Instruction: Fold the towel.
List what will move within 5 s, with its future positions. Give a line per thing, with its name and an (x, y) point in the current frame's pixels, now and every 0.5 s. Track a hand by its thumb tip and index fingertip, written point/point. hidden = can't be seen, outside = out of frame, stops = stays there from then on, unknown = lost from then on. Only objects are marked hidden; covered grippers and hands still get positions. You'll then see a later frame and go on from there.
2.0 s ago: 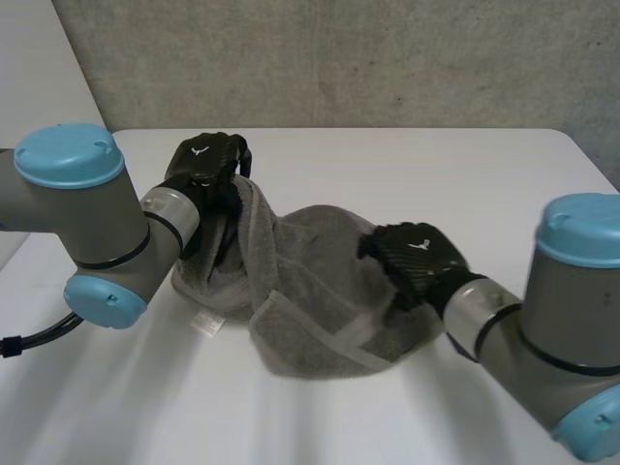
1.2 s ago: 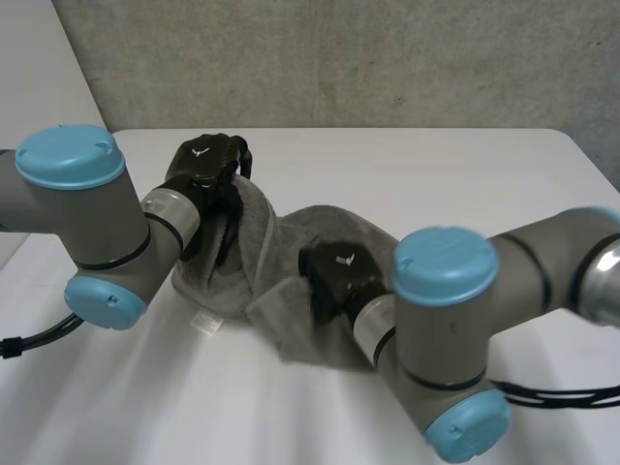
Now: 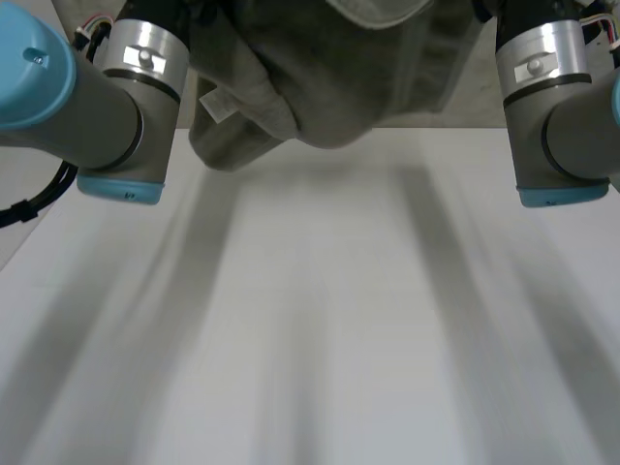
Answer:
gray towel: (327, 62) (322, 231) (339, 231) (366, 215) (353, 264) (351, 263) (351, 263) (351, 263) (342, 251) (338, 244) (350, 254)
left black robot hand: outside (254, 288)/(278, 261) (258, 295)/(282, 268) (223, 223)/(239, 193) (225, 294)/(249, 260) (217, 289)/(240, 252) (217, 290)/(239, 254) (218, 291)/(240, 256) (216, 298)/(247, 242) (215, 306)/(252, 236) (213, 318)/(246, 258)
right black robot hand: outside (485, 252)/(466, 222) (542, 238)/(529, 213) (556, 240)/(542, 216) (543, 253)/(535, 232) (461, 335)/(426, 292) (472, 365)/(439, 306) (476, 340)/(447, 306) (480, 302)/(460, 271) (491, 270)/(478, 242) (530, 263)/(520, 237)

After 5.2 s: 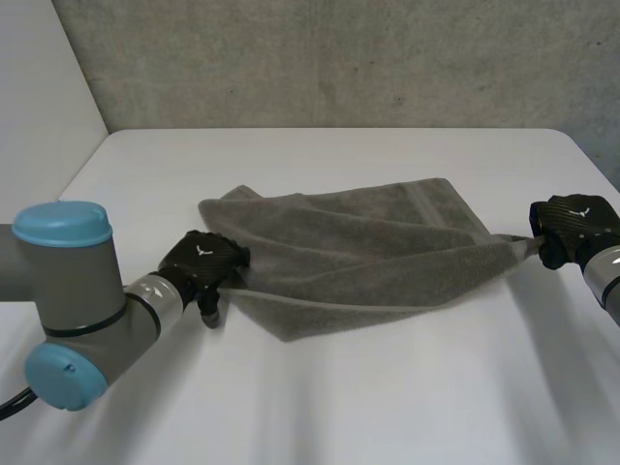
gray towel: (355, 258) (355, 258) (355, 258) (371, 243) (378, 192) (357, 199) (336, 207) (346, 213) (363, 249) (362, 147) (356, 128)
left black robot hand: (212, 323)/(244, 267) (224, 304)/(239, 281) (226, 321)/(250, 285) (215, 259)/(232, 231) (140, 143)/(157, 107) (168, 184)/(182, 149) (195, 225)/(208, 192) (160, 211)/(179, 166) (163, 216)/(184, 175) outside outside
right black robot hand: (545, 261)/(537, 235) (543, 264)/(535, 239) (543, 268)/(534, 243) (560, 238)/(549, 212) (618, 122)/(604, 96) (555, 177)/(537, 149) (491, 232)/(470, 202) (556, 221)/(534, 187) (584, 222)/(563, 193) outside outside

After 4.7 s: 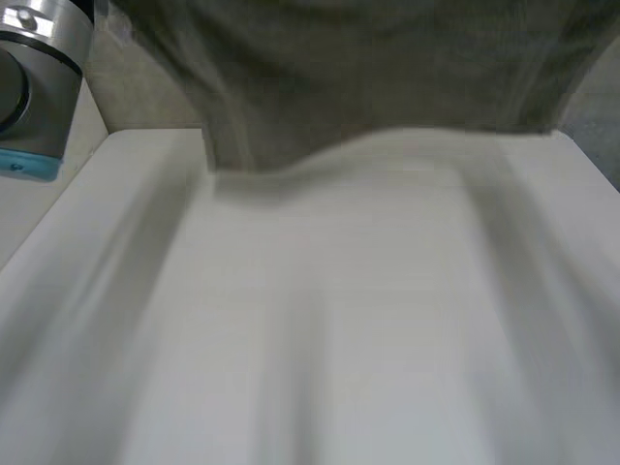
gray towel: (356, 62) (356, 173) (367, 240) (376, 257) (377, 260) (375, 260) (375, 260) (375, 259) (374, 258) (374, 257) (396, 259)
left black robot hand: outside (167, 241)/(194, 205) (170, 239)/(197, 202) (196, 229)/(219, 196) (226, 221)/(247, 183) (219, 234)/(252, 156) (220, 257)/(244, 167) (226, 263)/(246, 172) (226, 263)/(247, 171) (227, 263)/(248, 170) (223, 253)/(244, 157)
right black robot hand: outside (584, 225)/(567, 193) (589, 224)/(571, 196) (568, 224)/(552, 199) (533, 227)/(522, 193) (534, 244)/(519, 169) (546, 281)/(520, 215) (556, 298)/(537, 270) (556, 298)/(536, 270) (556, 298)/(536, 270) (577, 255)/(559, 226)

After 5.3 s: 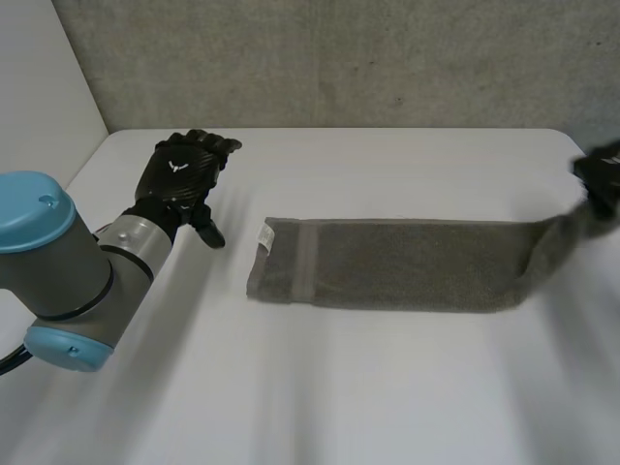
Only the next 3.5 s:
gray towel: (418, 262) (346, 255) (347, 256) (348, 257) (348, 257) (347, 257) (374, 268) (367, 278)
left black robot hand: (219, 243)/(239, 145) (220, 242)/(239, 142) (266, 258)/(293, 162) (313, 274)/(347, 182) (293, 270)/(321, 185) (266, 272)/(291, 189) (250, 261)/(271, 169) (239, 238)/(252, 139)
right black robot hand: (599, 212)/(582, 182) (287, 277)/(258, 245) (353, 292)/(321, 240) (418, 307)/(384, 235) (445, 315)/(416, 245) (445, 312)/(423, 262) (474, 290)/(453, 255) (383, 316)/(358, 288)

